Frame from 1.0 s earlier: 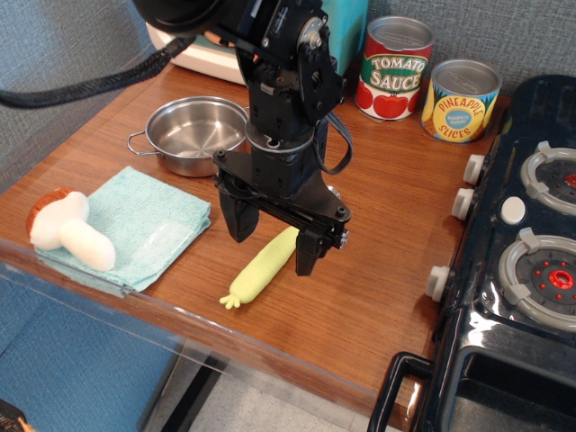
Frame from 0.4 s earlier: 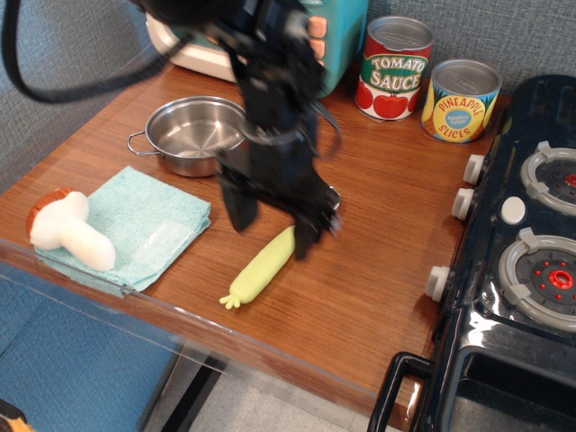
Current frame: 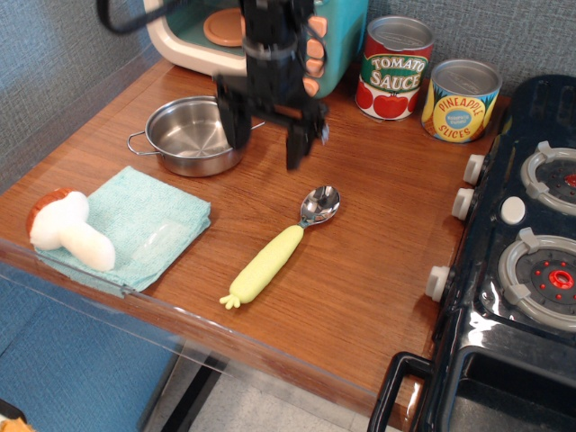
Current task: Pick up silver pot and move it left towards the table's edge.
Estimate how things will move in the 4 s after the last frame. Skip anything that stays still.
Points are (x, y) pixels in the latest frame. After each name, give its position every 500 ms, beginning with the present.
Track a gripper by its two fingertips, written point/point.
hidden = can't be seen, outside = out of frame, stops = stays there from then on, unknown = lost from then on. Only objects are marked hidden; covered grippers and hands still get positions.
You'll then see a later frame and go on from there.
silver pot: (197, 136) (197, 136) (197, 136) (197, 136) (181, 145) (150, 96) (134, 99) (133, 111) (134, 111)
black robot gripper: (238, 149)/(292, 170) (230, 133)/(283, 153) (214, 152)/(267, 173) (216, 157)/(246, 171) (218, 160)/(229, 166) (188, 108)/(201, 112) (170, 106)/(183, 112) (167, 117)/(184, 123) (157, 106)/(196, 116)

